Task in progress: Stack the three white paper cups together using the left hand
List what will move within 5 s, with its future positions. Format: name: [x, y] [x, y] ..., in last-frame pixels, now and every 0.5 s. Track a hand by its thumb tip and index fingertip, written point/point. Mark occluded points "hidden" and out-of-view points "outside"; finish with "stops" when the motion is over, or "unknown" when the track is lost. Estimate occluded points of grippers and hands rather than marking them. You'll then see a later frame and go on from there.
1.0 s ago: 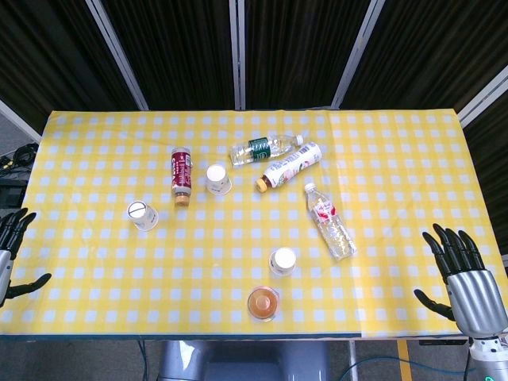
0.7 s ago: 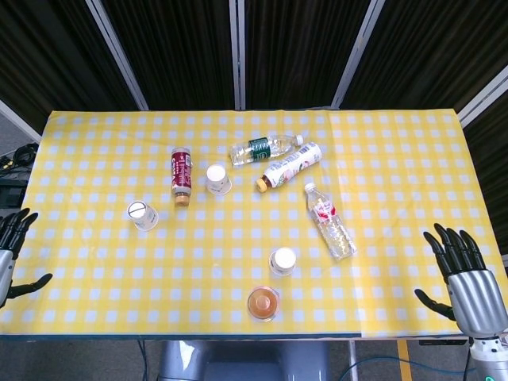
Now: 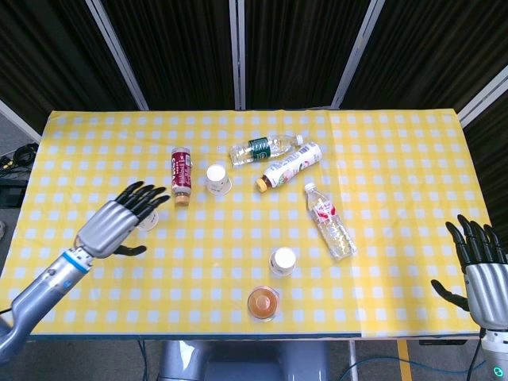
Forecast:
white paper cup: [283, 261] [283, 261] [283, 261] [283, 261] [283, 260] [267, 220] [226, 177] [213, 171] [217, 175] stops
left robot hand: [146, 248]/[169, 197] [230, 251]/[275, 216] [269, 272]/[323, 252] [275, 275]/[320, 259] [282, 268]/[298, 262] [268, 229]/[280, 219] [228, 186]/[236, 172] [215, 178]/[222, 164] [214, 181]/[233, 152] [210, 180]/[237, 134] [148, 214]/[172, 167]
right robot hand: [432, 281]/[446, 223] [445, 276]/[464, 217] [455, 272]/[476, 214] [460, 271]/[484, 214] [464, 271]/[489, 214] [461, 271]/[485, 214] [455, 272]/[477, 214] [453, 272]/[475, 214] [456, 271]/[478, 214] [455, 272]/[476, 214] [449, 275]/[470, 217]

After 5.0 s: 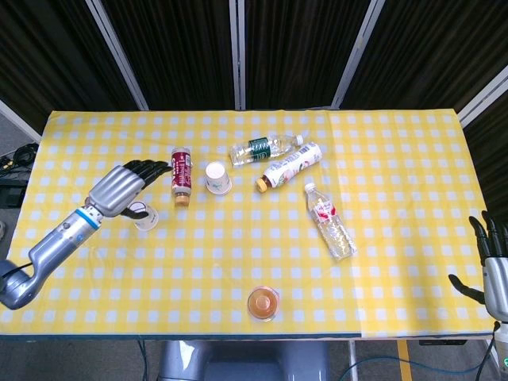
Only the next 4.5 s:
white paper cup with black line: [143, 215] [143, 215] [143, 215] [142, 207] [159, 181] [189, 163] [205, 164] [212, 166] [216, 173] [217, 176]
left robot hand: [148, 214]/[172, 167] [128, 225]/[148, 185] [137, 225]/[151, 198] [136, 214]/[143, 195] [153, 189]/[159, 168] [184, 170]/[189, 149] [201, 170]/[207, 149] [207, 170]/[216, 143] [209, 172]/[226, 128] [166, 173]/[171, 117]
right robot hand: [449, 275]/[470, 217] [447, 278]/[467, 219] [453, 277]/[475, 218] [452, 277]/[474, 218] [454, 276]/[477, 218] [459, 275]/[484, 217] [463, 274]/[490, 216] [465, 273]/[492, 215] [465, 273]/[492, 216] [458, 274]/[481, 216]

